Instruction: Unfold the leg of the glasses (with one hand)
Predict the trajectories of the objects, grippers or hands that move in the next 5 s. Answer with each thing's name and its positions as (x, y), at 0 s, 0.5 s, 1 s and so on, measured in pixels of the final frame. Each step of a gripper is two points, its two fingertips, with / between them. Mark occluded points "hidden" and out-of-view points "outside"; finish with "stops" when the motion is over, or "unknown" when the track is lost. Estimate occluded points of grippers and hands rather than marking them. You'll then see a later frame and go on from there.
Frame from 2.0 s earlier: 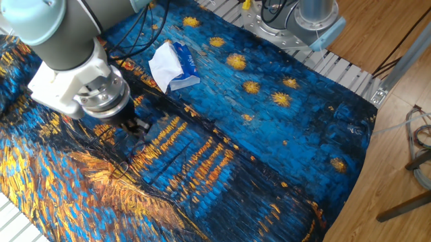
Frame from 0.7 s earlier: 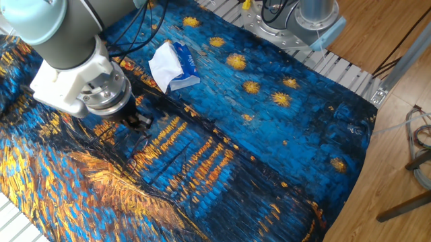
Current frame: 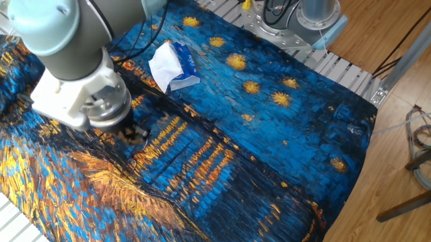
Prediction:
gripper: (131, 139)/(131, 139) (126, 158)/(118, 155) (125, 164)/(112, 159) (128, 166)/(114, 161) (128, 165)/(116, 160) (131, 164)/(119, 159) (134, 163)/(124, 158) (135, 160)/(125, 155) (135, 159)/(126, 155) (135, 159)/(128, 155) (134, 157)/(130, 155)

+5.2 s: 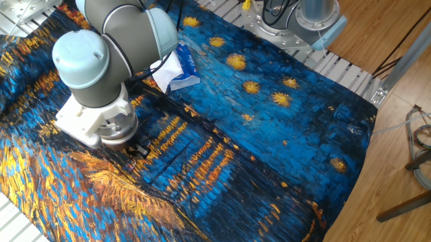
thin-framed glasses: (137, 153) (135, 153) (130, 145) (133, 137) (137, 128) (141, 116) (143, 109) (143, 106) stops
gripper: (133, 156)/(131, 155) (131, 153)/(131, 153) (128, 146)/(128, 146) (128, 139)/(128, 138) (133, 127)/(132, 127) (137, 112)/(137, 111) (139, 103)/(139, 103) (138, 100)/(138, 100) stops

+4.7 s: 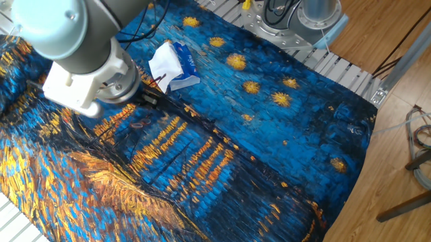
thin-framed glasses: (143, 105) (145, 104) (145, 105) (145, 109) (144, 114) (144, 123) (144, 132) (143, 141) (142, 145) (140, 147) (137, 149)
gripper: (139, 101)/(139, 101) (142, 100)/(141, 100) (142, 102)/(142, 101) (141, 107)/(140, 107) (140, 114)/(138, 113) (144, 125)/(135, 121) (147, 132)/(135, 128) (148, 134)/(136, 131) (155, 137)/(143, 133) (151, 138)/(150, 138) (138, 157)/(138, 156)

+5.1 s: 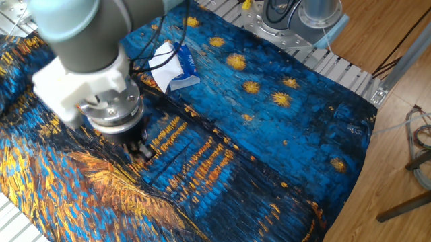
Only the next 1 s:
gripper: (139, 156)/(138, 156) (128, 159)/(127, 159) (127, 155)/(127, 155)

